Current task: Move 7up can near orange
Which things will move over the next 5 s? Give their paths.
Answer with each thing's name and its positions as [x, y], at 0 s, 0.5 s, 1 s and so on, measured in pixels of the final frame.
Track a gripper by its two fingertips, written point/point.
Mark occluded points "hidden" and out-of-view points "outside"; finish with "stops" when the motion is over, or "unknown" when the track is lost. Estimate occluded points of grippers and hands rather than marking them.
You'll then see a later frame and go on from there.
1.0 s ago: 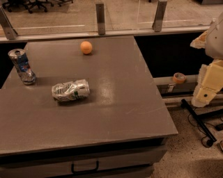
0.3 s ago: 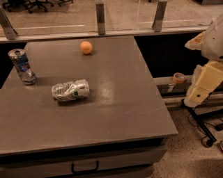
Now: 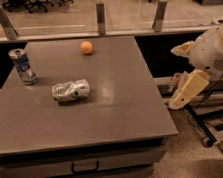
crushed silver and green 7up can: [71, 90] [71, 90] [71, 90] [71, 90] [71, 90] [71, 90] [71, 90] [70, 87] [71, 82] [81, 68] [93, 52]
robot gripper with yellow fingers: [172, 51]/[172, 106] [147, 55]/[145, 107] [123, 57]/[120, 107] [119, 60]/[116, 108] [107, 68]/[105, 112] [98, 70]/[95, 108] [87, 72]/[84, 104] [81, 78]/[78, 96] [83, 73]/[79, 91] [93, 60]/[88, 78] [105, 46]/[99, 62]

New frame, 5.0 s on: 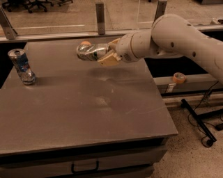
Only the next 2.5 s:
crushed silver and green 7up can: [93, 52] [101, 48] [105, 49] [106, 51] [107, 55] [107, 55]
robot gripper with yellow fingers: [105, 46]/[99, 62] [113, 43]/[105, 58] [116, 43]/[108, 57] [119, 42]/[108, 61] [126, 37]/[106, 70] [128, 37]/[107, 69]

